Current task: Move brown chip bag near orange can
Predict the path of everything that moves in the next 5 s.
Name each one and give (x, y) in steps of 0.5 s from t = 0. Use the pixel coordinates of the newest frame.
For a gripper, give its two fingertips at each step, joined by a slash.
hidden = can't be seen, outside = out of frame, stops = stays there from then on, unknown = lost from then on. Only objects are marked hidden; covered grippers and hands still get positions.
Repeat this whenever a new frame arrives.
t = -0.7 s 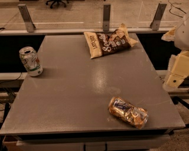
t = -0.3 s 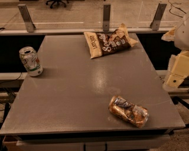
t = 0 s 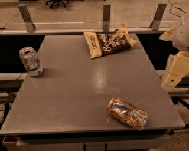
brown chip bag: (109, 43) (109, 43) (109, 43) (109, 43) (109, 43) (109, 42) (109, 41) (110, 38) (111, 34) (110, 33) (112, 41)
robot gripper: (165, 88)/(160, 38) (142, 75)/(141, 34) (126, 64)/(127, 30) (116, 56)/(119, 29) (111, 54)/(116, 32) (110, 51)/(116, 33) (110, 47)/(115, 34) (113, 41)/(115, 33) (114, 34)/(115, 28) (113, 33)/(115, 27) (116, 40)/(117, 34)

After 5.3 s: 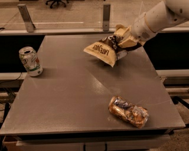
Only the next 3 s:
brown chip bag: (115, 47) (119, 53) (123, 60) (123, 65) (125, 68) (126, 70) (126, 70)
robot gripper: (119, 45)/(120, 39) (124, 52)/(125, 45) (128, 58)/(129, 51) (129, 63)/(130, 56) (128, 73)/(131, 54) (132, 80)/(136, 47) (143, 75)/(149, 35)

